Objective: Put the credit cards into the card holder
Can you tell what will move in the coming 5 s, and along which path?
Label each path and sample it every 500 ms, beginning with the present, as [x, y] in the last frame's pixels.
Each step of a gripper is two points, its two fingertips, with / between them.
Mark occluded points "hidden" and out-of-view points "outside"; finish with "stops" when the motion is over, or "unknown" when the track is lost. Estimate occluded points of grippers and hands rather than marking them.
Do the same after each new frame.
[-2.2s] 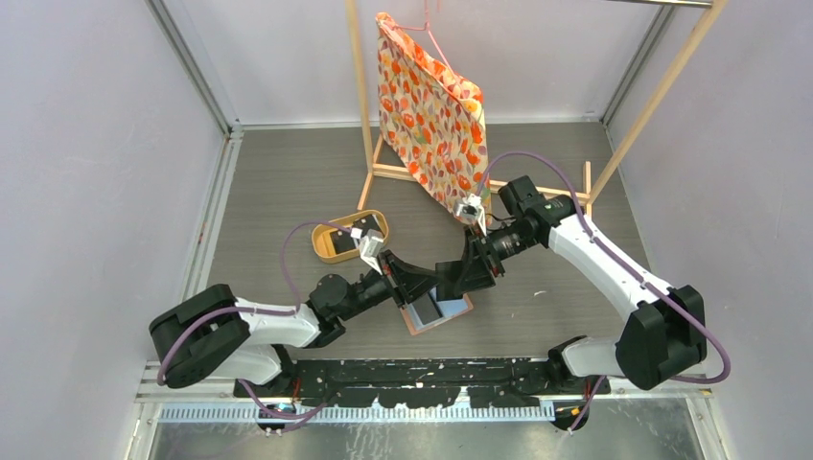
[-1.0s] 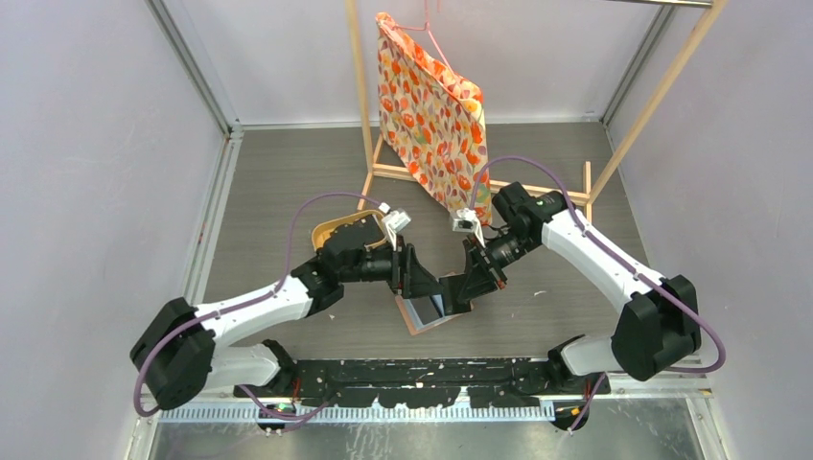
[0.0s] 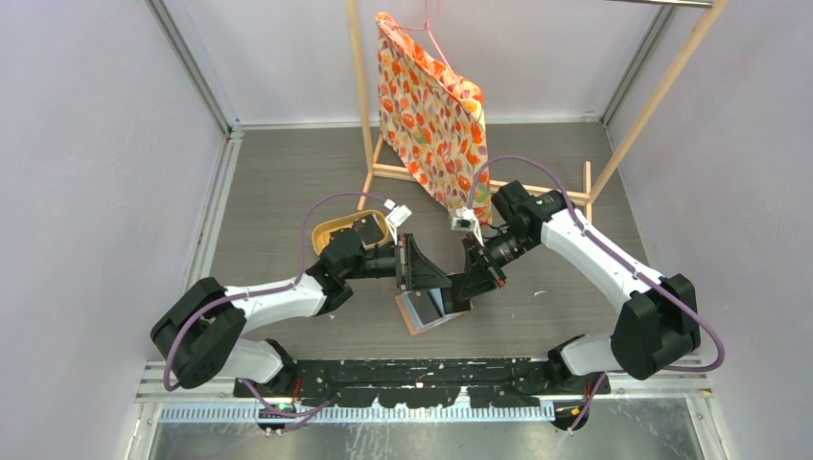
black credit card: [456, 294] [453, 295] [432, 295] [423, 299] [423, 299] [426, 301] [430, 304] [434, 304] [437, 305] [440, 304] [446, 302]
robot's left gripper: [451, 280]/[451, 282] [450, 286]/[450, 286] [419, 288]/[419, 288] [413, 289]/[414, 288] [414, 292]/[415, 292] [417, 295]/[418, 295] [425, 299]/[425, 299] [429, 299]/[430, 299] [432, 299]/[432, 299] [432, 298]/[432, 298] [441, 295]/[442, 295]

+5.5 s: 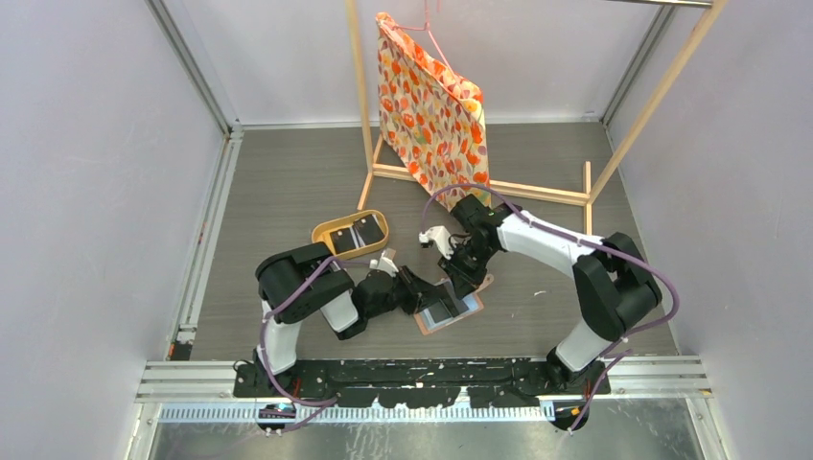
robot's left gripper: [446, 293]/[447, 291] [446, 293]/[448, 291] [447, 293]/[448, 290] [443, 293]/[445, 289] [437, 294]/[440, 289] [431, 297]/[434, 291] [427, 298]/[428, 297] stops
robot's right gripper: [458, 297]/[459, 296] [445, 323]/[445, 322] [441, 308]/[441, 307] [442, 304]/[442, 303] [447, 297]/[447, 296] [446, 292]/[447, 290] [432, 296]/[433, 295] [436, 287]/[437, 286] [440, 287]/[440, 287] [442, 294]/[442, 294] [448, 296]/[448, 295]

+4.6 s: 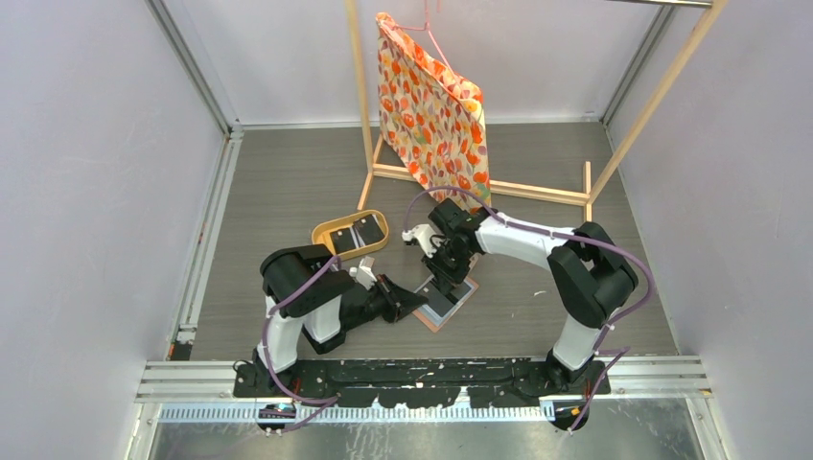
brown leather card holder: [443, 300] [443, 298] [441, 297] [441, 296] [441, 296] [441, 296] [441, 296] [442, 295] [457, 283] [459, 284] [456, 290]
black credit card: [450, 291] [450, 289] [450, 286] [450, 285] [450, 285] [450, 285] [450, 285] [452, 283] [468, 274] [469, 276] hidden
robot's left gripper: [425, 299]/[426, 298] [423, 297]/[424, 296] [402, 275]/[412, 275] [368, 296]/[388, 296] [375, 308]/[395, 305] stops
robot's right gripper: [445, 291]/[445, 291] [449, 293]/[449, 291] [479, 272]/[489, 254] [479, 254]/[490, 249] [476, 256]/[486, 256] [471, 258]/[479, 259] [473, 259]/[475, 259] [478, 258]/[478, 258] [490, 249]/[490, 249] [467, 269]/[467, 269] [441, 287]/[441, 286]

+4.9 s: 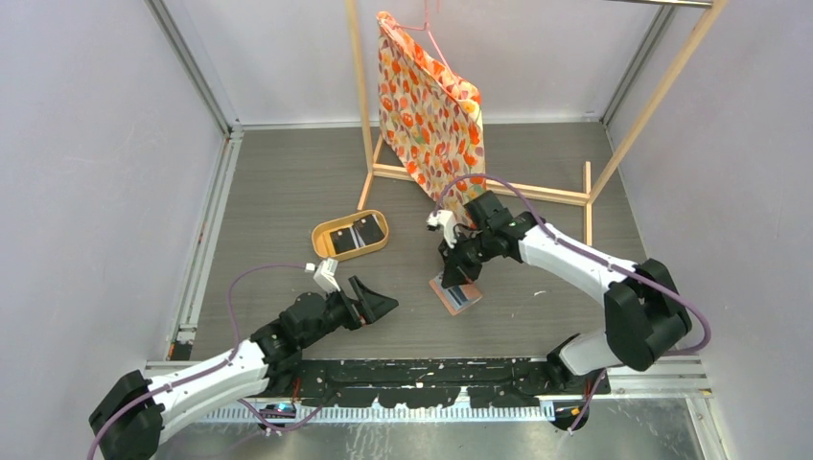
robot's left gripper: [378, 307]/[396, 301] [379, 310]/[398, 302] [381, 308]/[399, 300] [382, 308]/[401, 301] [394, 304]/[414, 296] [416, 303]/[435, 296] [424, 297]/[440, 292] [432, 295]/[440, 292] [439, 296]/[440, 296] stops
robot's right gripper: [444, 283]/[444, 283] [429, 301]/[431, 295] [481, 267]/[486, 253] [484, 269]/[486, 267] [462, 288]/[463, 286] [457, 290]/[459, 287] [457, 290]/[459, 287] [457, 290]/[459, 287] [459, 287]/[463, 282] [460, 278]/[472, 270] [457, 286]/[472, 281]

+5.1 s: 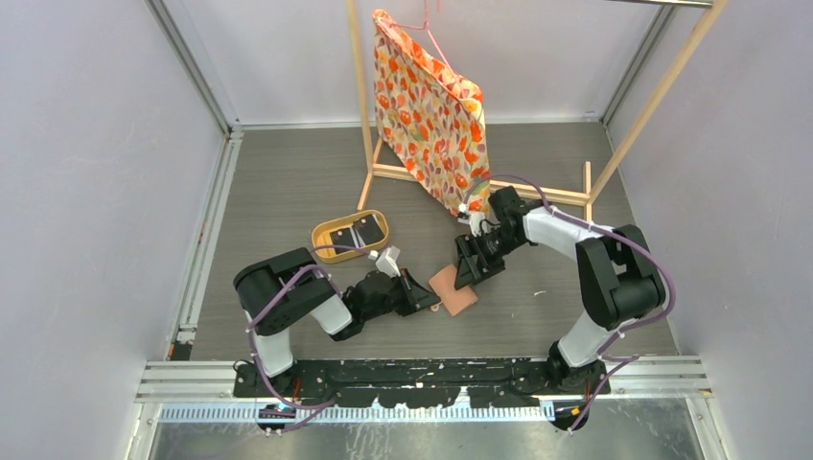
brown leather card holder: [452, 290] [450, 290] [446, 286] [443, 282] [441, 280] [443, 283] [437, 288] [393, 297] [392, 298] [399, 303] [404, 310]
robot's left gripper: [439, 298]/[439, 298] [437, 299]/[438, 299] [409, 297]/[425, 293] [401, 292]/[421, 291] [412, 283]/[428, 282] [426, 274]/[434, 272] [426, 279]/[428, 278] [382, 286]/[388, 286] [400, 280]/[406, 282] [410, 286]/[416, 290] [415, 294]/[426, 301]
robot's right gripper: [457, 287]/[472, 282] [456, 290]/[459, 290] [453, 287]/[455, 287] [446, 276]/[447, 276] [447, 280]/[448, 280] [449, 282]/[449, 282] [451, 284]/[453, 280] [463, 283]/[471, 269] [464, 282]/[473, 268] [478, 271]/[490, 258] [498, 265]/[512, 251]

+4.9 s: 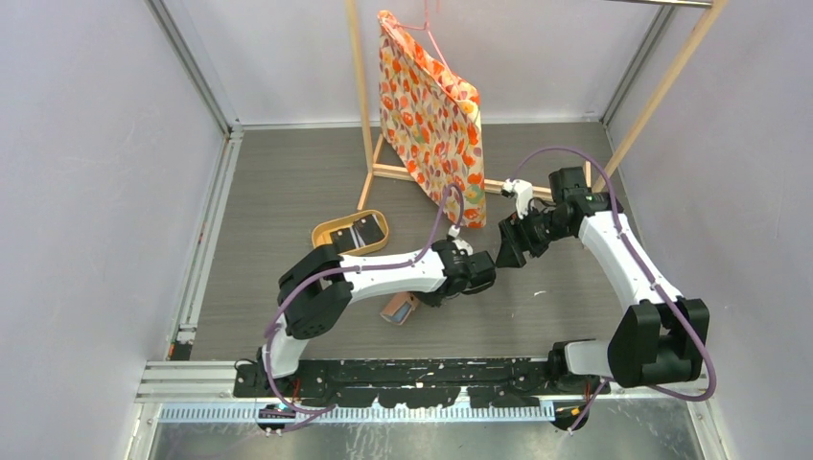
brown leather card holder: [400, 308] [412, 315] [412, 314] [416, 310] [417, 311] [428, 317] [461, 323] stops
robot's left gripper: [412, 291]/[419, 296] [426, 300]/[445, 310] [414, 292]/[432, 301] [382, 302]/[401, 310] [393, 307]/[407, 310] [409, 324]/[417, 324] [442, 328]/[453, 328] [427, 300]/[444, 325] [452, 287]/[453, 313] [458, 297]/[455, 320] [458, 304]/[458, 309]
robot's right gripper: [497, 264]/[512, 251] [498, 266]/[513, 252] [496, 280]/[502, 262] [478, 327]/[462, 302] [465, 319]/[456, 304] [463, 304]/[461, 291] [478, 301]/[480, 289] [485, 303]/[486, 291] [493, 300]/[494, 288] stops

